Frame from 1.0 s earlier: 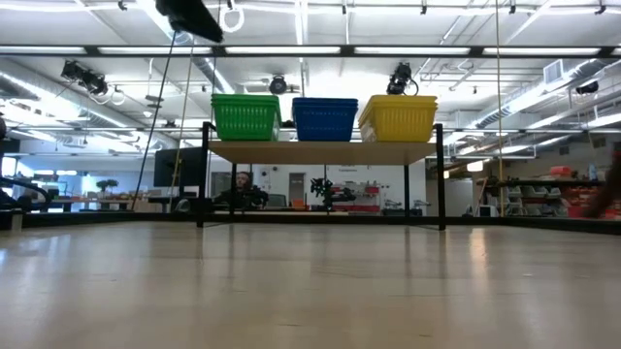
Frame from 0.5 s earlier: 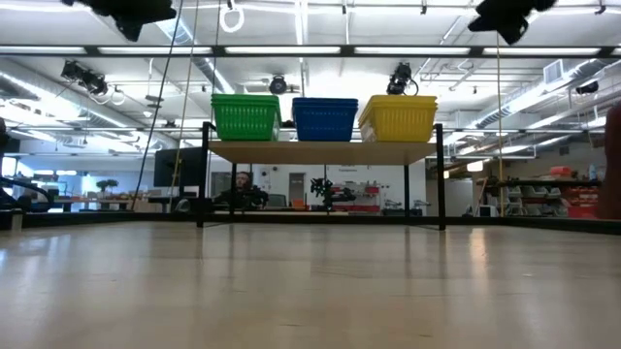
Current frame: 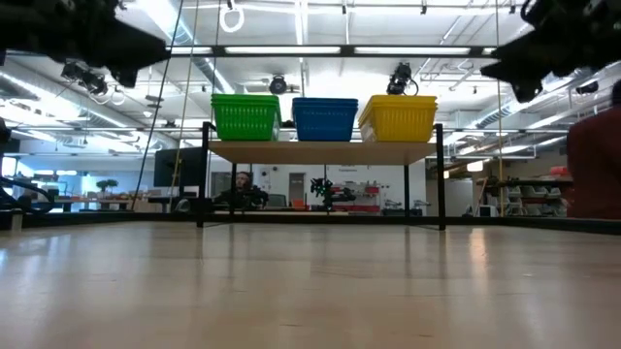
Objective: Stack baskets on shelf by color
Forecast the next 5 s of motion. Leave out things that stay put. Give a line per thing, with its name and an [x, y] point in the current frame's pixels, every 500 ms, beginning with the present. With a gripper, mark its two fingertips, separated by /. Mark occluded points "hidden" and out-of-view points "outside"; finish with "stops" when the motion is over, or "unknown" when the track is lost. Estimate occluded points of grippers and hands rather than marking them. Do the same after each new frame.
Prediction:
robot's left gripper: [172, 50]/[167, 40] [170, 92]/[162, 85] stops
robot's right gripper: [494, 49]/[484, 65] [492, 95]/[480, 107] stops

